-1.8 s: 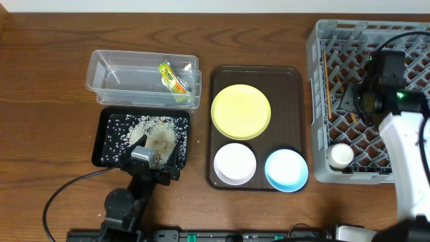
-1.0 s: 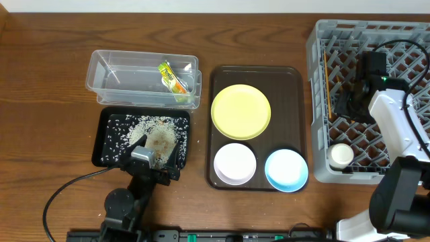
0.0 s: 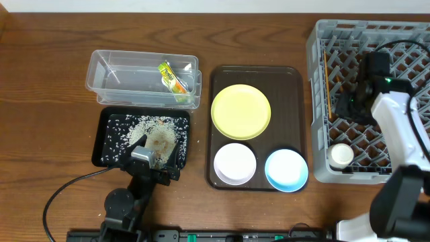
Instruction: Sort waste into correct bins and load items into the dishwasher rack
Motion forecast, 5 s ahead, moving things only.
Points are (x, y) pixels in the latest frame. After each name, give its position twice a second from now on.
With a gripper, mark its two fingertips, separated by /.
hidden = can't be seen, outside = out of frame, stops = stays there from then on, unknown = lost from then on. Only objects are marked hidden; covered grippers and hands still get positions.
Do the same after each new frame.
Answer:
wooden chopstick: (345, 96) hidden (347, 101) (341, 90) (334, 82) (327, 86) stops
light blue bowl: (286, 170) (286, 170) (286, 170) (286, 170) (286, 170) (286, 170) (286, 170) (286, 170) (279, 158) (297, 140) (351, 89)
right gripper: (343, 108)/(351, 104) (343, 108)/(348, 106) (345, 108)/(349, 106) (342, 102)/(346, 100) (338, 98)/(343, 96) (329, 109)/(335, 102) (311, 134)/(318, 125) (298, 160)/(308, 156) (292, 158)/(300, 157) (310, 141)/(316, 139) (360, 97)/(364, 94)

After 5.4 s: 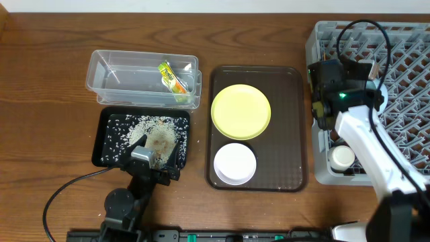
light blue bowl: (368, 96) (359, 104) (349, 115) (340, 125) (339, 126) (339, 126) (339, 126) (339, 126) (339, 126) hidden hidden
pale pink bowl: (234, 164) (234, 164) (234, 164) (234, 164) (234, 164) (234, 164) (259, 129) (323, 93) (370, 67) (352, 78) (339, 88)
right gripper: (378, 103)/(382, 97) (368, 110)/(372, 104) (355, 120)/(359, 114) (304, 125)/(314, 115) (249, 155)/(261, 149) (249, 158)/(255, 156) (274, 132)/(280, 130) (332, 104)/(337, 100) (374, 82)/(379, 77) (355, 88)/(359, 83) (321, 102)/(328, 94)

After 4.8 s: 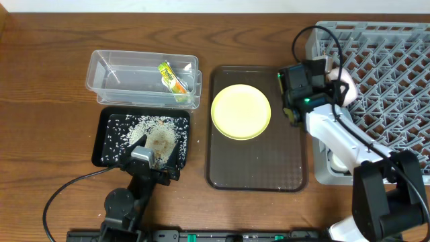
yellow plate: (241, 112) (241, 112) (241, 112) (254, 102) (329, 78) (400, 74) (391, 77) (383, 82) (381, 89) (379, 97) (378, 98)
right gripper: (343, 93)/(348, 86) (288, 117)/(298, 106) (261, 125)/(267, 123) (277, 115)/(283, 113) (349, 95)/(353, 92) (412, 91)/(416, 87) (405, 82)/(409, 78) (397, 82)/(403, 76) (394, 85)/(403, 77) (329, 110)/(339, 85) (268, 132)/(296, 109)

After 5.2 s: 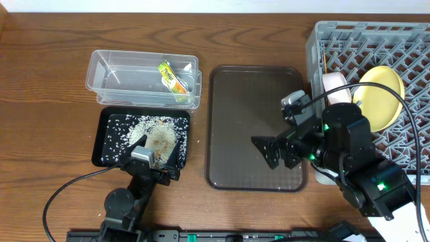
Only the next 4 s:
right gripper: (251, 138)/(289, 120) (259, 142)/(298, 120) (273, 157)/(310, 129) (273, 167)/(308, 142) (270, 161)/(302, 137) stops

